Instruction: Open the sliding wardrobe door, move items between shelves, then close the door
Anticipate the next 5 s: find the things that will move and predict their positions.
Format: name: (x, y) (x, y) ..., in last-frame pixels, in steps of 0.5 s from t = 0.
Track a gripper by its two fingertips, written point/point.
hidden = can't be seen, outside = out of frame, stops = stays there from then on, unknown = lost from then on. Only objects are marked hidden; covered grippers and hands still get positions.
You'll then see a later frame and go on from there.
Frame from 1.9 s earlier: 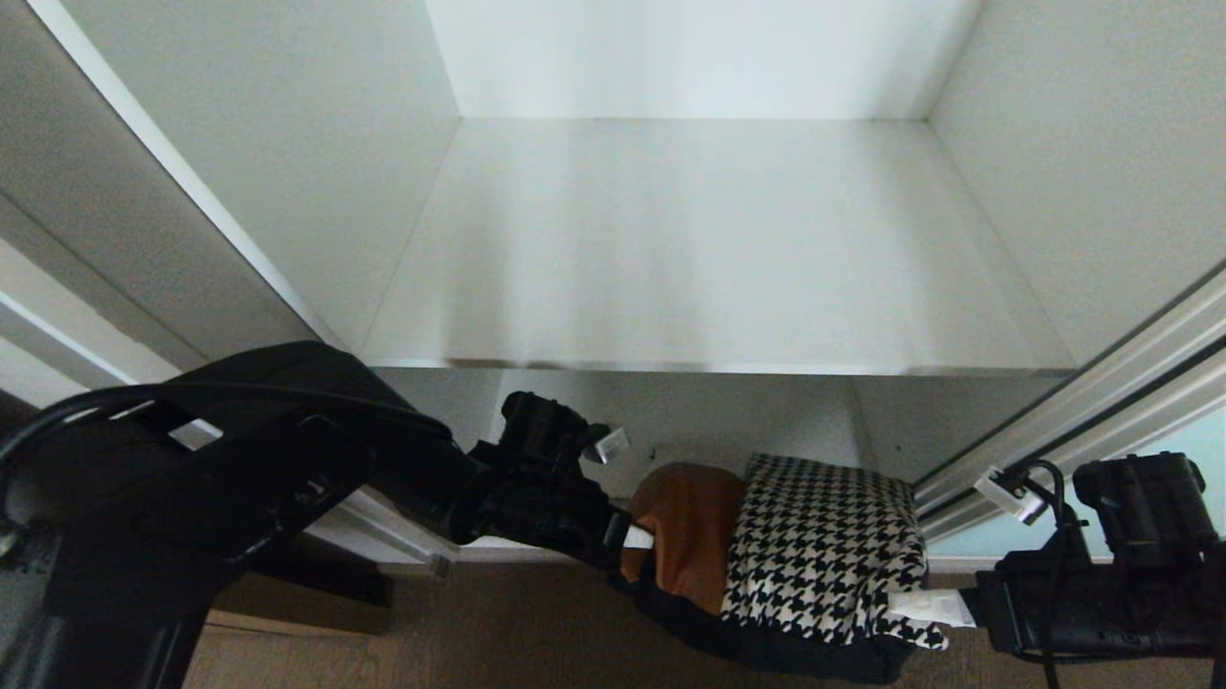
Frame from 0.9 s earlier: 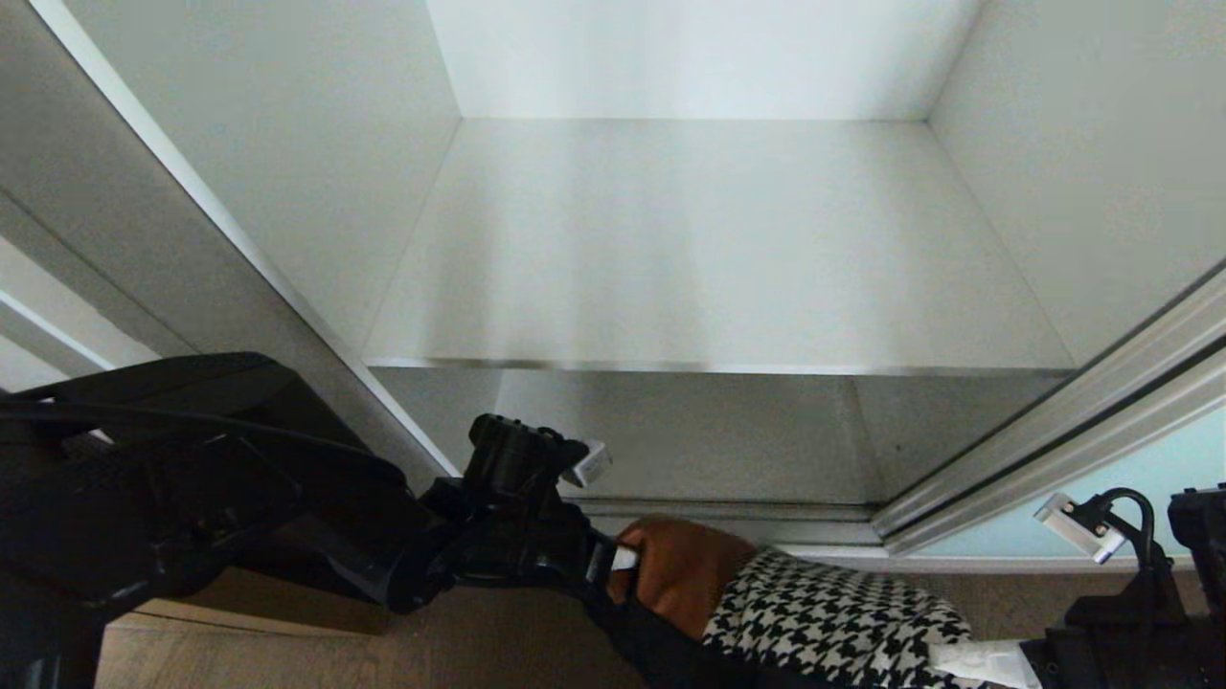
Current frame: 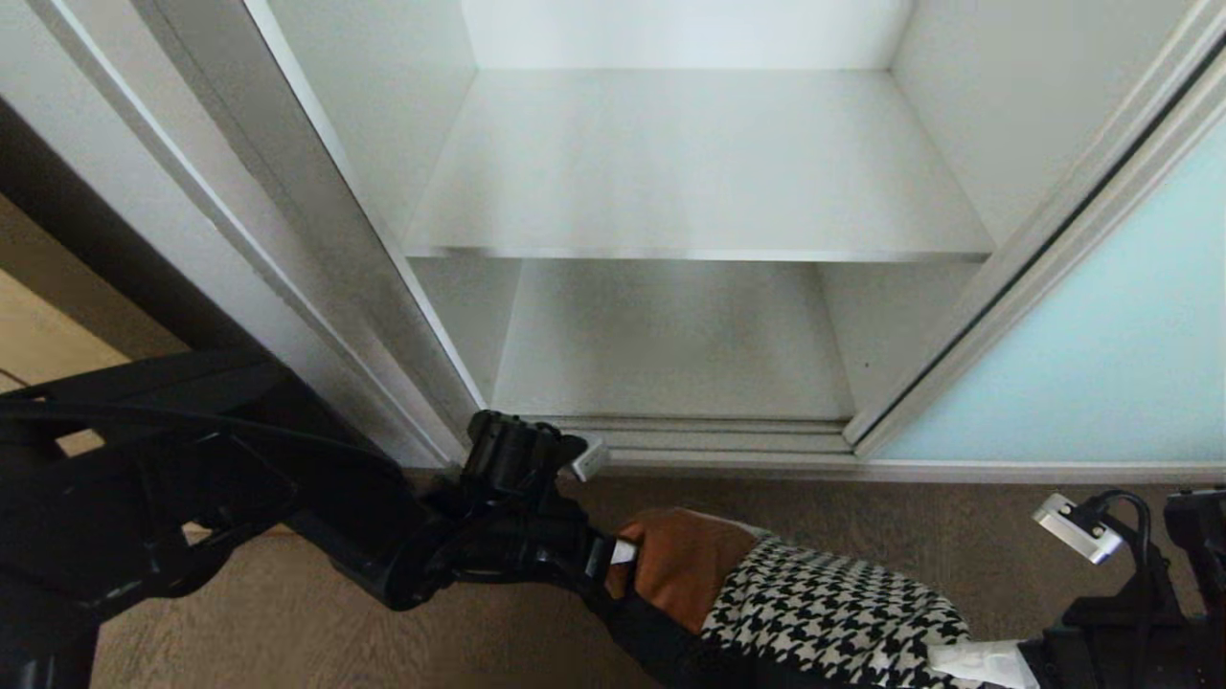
robot's left gripper: (633, 546)/(634, 546) (629, 529)/(630, 529) (628, 523)/(630, 524) (628, 521)/(630, 521) (627, 516)/(628, 517) (625, 516)/(626, 517) (625, 513)/(627, 513) (625, 511)/(626, 512) stops

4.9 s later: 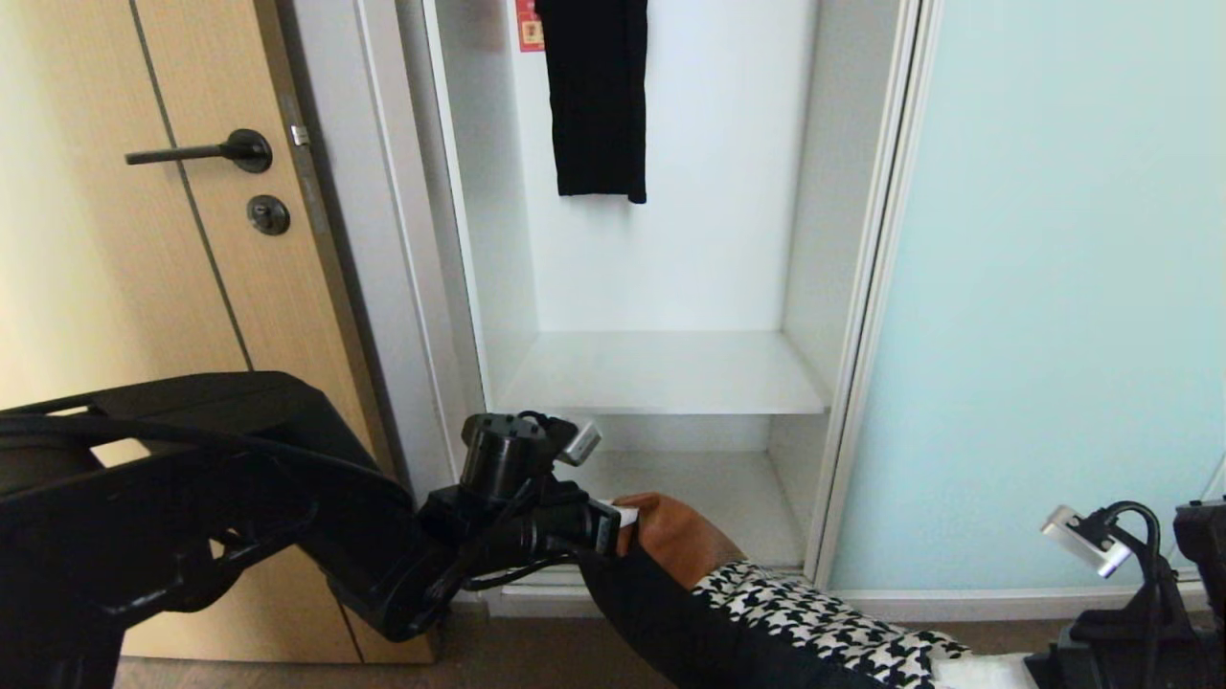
brown and houndstooth cushion: (770, 630) (770, 626) (770, 624) (774, 614) (777, 604) (789, 550) (777, 448) (717, 349) (669, 368) (663, 391) (660, 409)
robot's left gripper: (626, 503)/(627, 503) (626, 491)/(627, 491) (626, 486)/(628, 487) (628, 485)/(629, 485) (627, 464)/(628, 464) (617, 424)/(618, 424) (596, 342)/(598, 342) (548, 253)/(550, 253) (535, 299)/(536, 298) (537, 357)/(539, 357) (540, 415)/(541, 415)
robot's right gripper: (933, 650)/(934, 649) (932, 650)/(933, 649) (931, 649)/(932, 648) (931, 649)/(932, 648) (934, 627)/(935, 627) (947, 502)/(948, 503) (933, 358)/(934, 359) (884, 244)/(885, 245) (801, 289)/(802, 290) (789, 345)/(790, 346) (787, 391)/(788, 392)

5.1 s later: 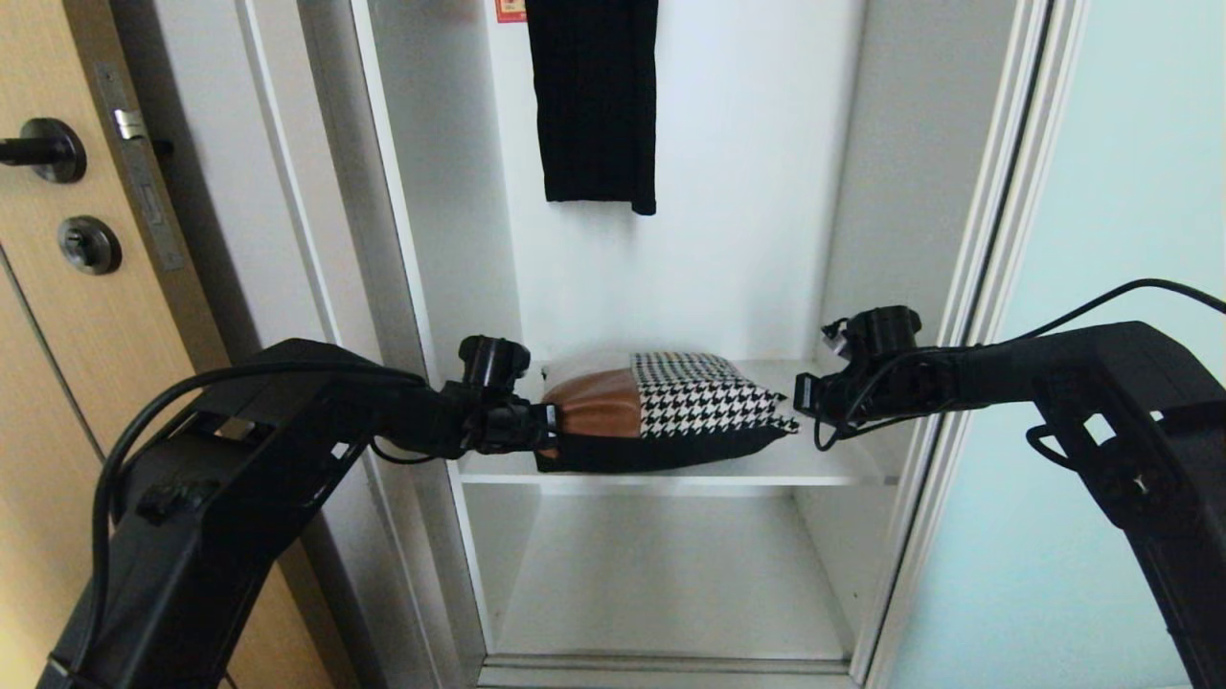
robot's left gripper: (538, 421)/(540, 421) (536, 411)/(537, 411) (535, 423)/(537, 423) (539, 415)/(540, 415) (539, 421)/(540, 421) (538, 421)/(539, 421) (535, 427)/(536, 427) (523, 417)/(544, 415) (511, 417)/(555, 411) stops
robot's right gripper: (785, 401)/(786, 401) (785, 418)/(786, 418) (784, 426)/(785, 427) (784, 424)/(785, 424) (784, 423)/(785, 423) (784, 422)/(786, 422) (784, 422)/(786, 422) (785, 421)/(786, 421) (781, 422)/(783, 423) (767, 416)/(798, 426) (769, 404)/(812, 416)

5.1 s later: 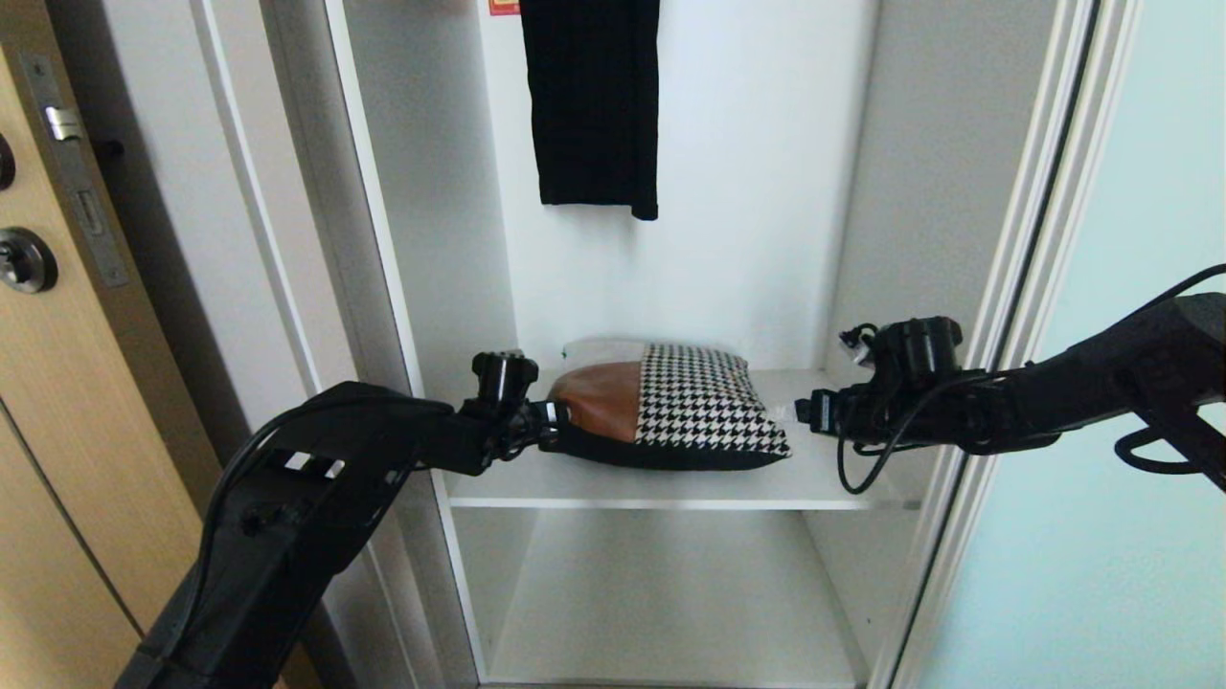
robot's left gripper: (507, 413)/(561, 405) (502, 430)/(559, 425) (495, 409)/(555, 407) (456, 374)/(470, 374) (329, 368)/(330, 368) (64, 487)/(67, 487) outside outside outside stops
robot's right gripper: (771, 404)/(815, 416) (780, 395)/(826, 407) (784, 393)/(832, 405) (802, 397)/(821, 398) (880, 452)/(881, 452) (986, 570)/(987, 570) (1090, 664)/(1092, 663) outside outside outside outside

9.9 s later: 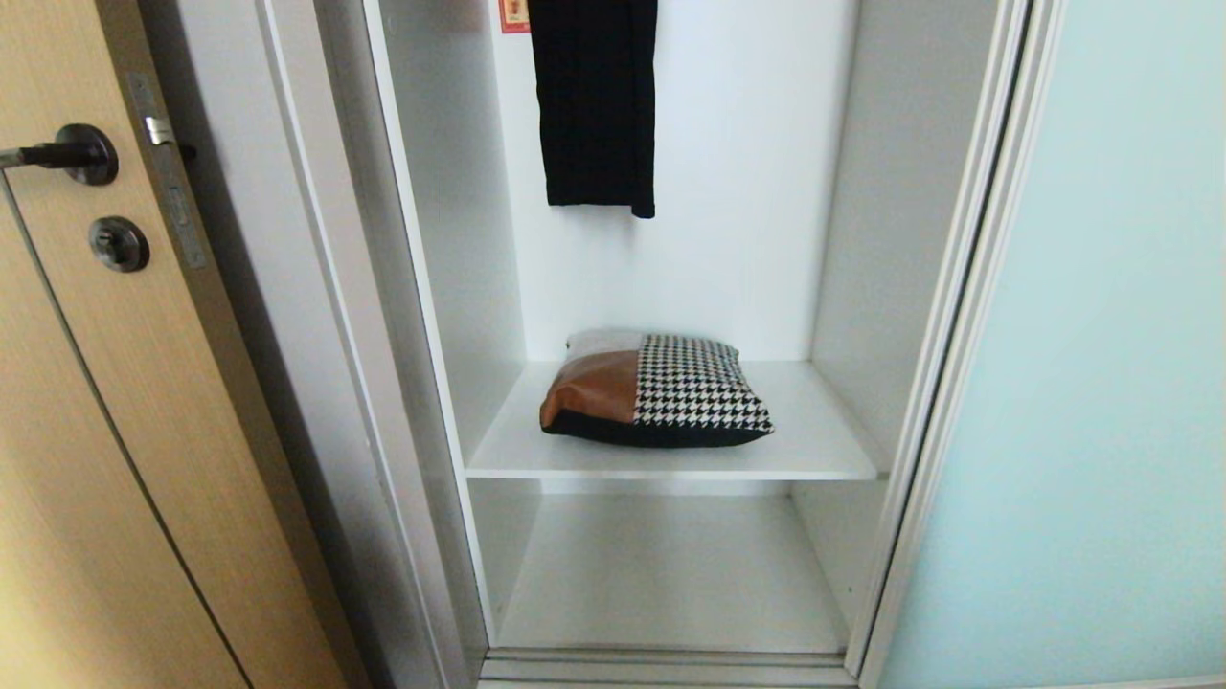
robot's right gripper: outside outside outside outside outside outside outside outside (1184, 309)/(1186, 309) (1121, 311)/(1123, 312) (1074, 315)/(1075, 315)

